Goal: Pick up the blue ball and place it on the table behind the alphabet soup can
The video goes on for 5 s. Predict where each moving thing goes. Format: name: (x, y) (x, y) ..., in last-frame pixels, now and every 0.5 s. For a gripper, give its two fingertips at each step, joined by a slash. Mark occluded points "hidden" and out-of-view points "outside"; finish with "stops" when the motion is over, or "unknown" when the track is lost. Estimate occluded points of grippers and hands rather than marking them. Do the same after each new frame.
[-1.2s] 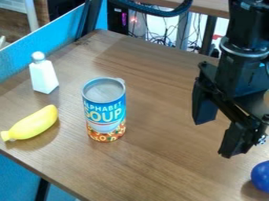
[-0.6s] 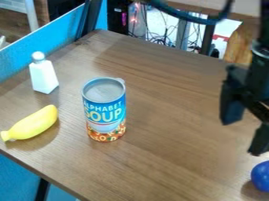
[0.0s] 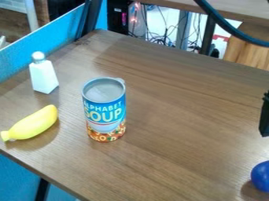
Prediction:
blue ball: (267, 176) (267, 177) (263, 177) (243, 130) (187, 60) (127, 38) (88, 40) (77, 53) (84, 73) (91, 88) (99, 87)
black robot gripper: (267, 134)/(267, 167) (265, 152)/(267, 186) (258, 166)/(267, 193) (236, 129)/(258, 150) (179, 65)/(208, 80) (119, 44)/(143, 54) (81, 46)/(104, 53) (71, 59)/(92, 64) (78, 78)/(99, 84) (84, 94)/(106, 100) (90, 78)/(112, 84)

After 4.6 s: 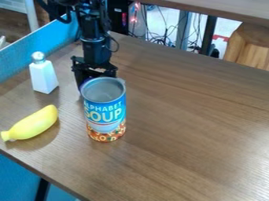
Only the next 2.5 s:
blue ball: (92, 89) (101, 86) (91, 87) stops
black robot gripper: (84, 94)/(107, 100) (92, 73)/(113, 80) (89, 55)/(112, 63) (49, 37)/(74, 49) (26, 36)/(50, 48) (28, 39)/(51, 50)

